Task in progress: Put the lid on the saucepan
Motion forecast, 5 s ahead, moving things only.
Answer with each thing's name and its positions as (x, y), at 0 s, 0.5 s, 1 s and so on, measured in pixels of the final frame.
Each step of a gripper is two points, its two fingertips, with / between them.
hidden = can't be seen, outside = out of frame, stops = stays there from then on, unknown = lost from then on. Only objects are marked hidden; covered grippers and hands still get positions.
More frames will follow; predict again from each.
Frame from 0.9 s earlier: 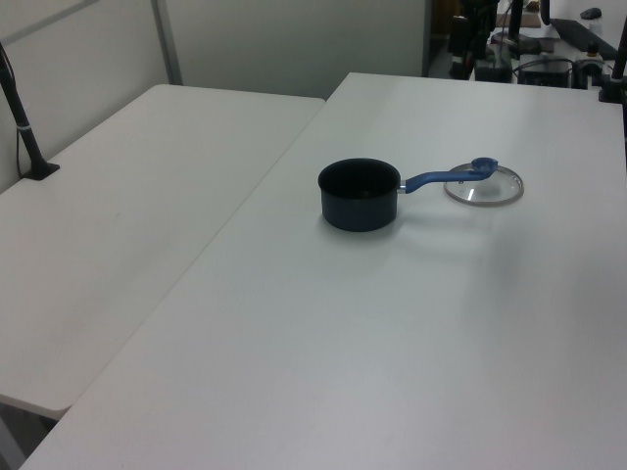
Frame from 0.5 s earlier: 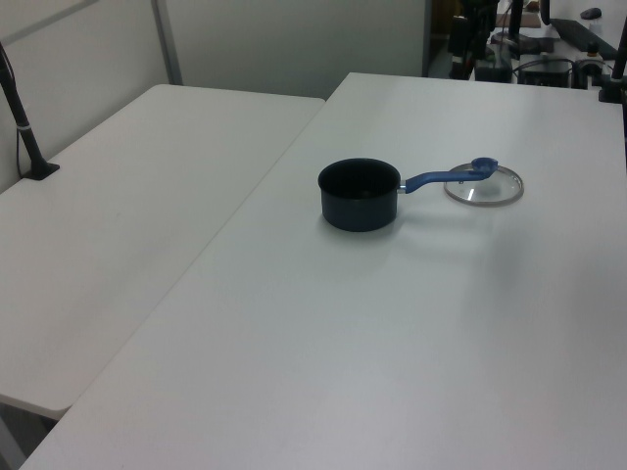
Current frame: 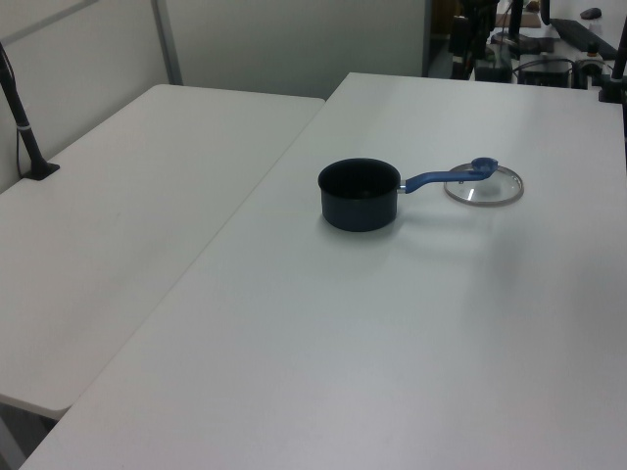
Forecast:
glass lid with blue knob: (484, 183) (484, 183) (484, 183) (484, 183) (484, 186) (496, 186) (502, 185) (502, 185) (502, 185) (497, 178) (483, 149)
gripper: (476, 60)/(458, 75) (509, 49)/(508, 67) (506, 108)/(508, 128) (487, 140)/(482, 158) (481, 162)/(477, 181) (486, 167)/(484, 175) (494, 148)/(492, 161) (508, 155)/(506, 172) (511, 164)/(509, 176) (511, 164)/(509, 176) (495, 130)/(492, 142)

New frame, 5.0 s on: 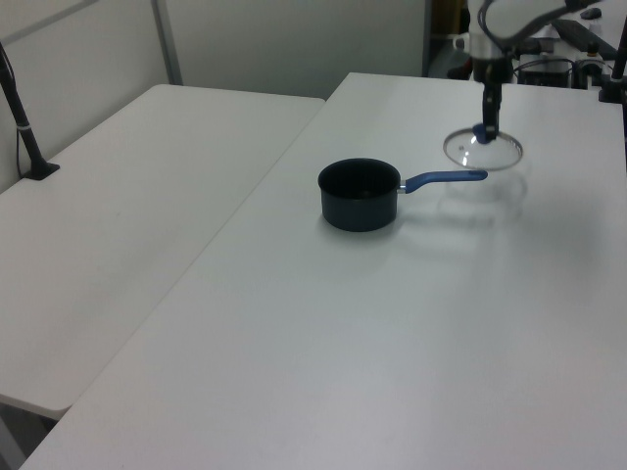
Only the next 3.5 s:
glass lid with blue knob: (483, 148) (436, 111) (369, 147) (354, 153) (359, 159) (363, 170) (363, 175) (363, 175)
gripper: (495, 128)/(492, 140) (453, 90)/(446, 98) (374, 136)/(360, 146) (368, 139)/(353, 149) (374, 142)/(360, 152) (377, 155)/(363, 165) (376, 155)/(359, 166) (381, 120)/(354, 130)

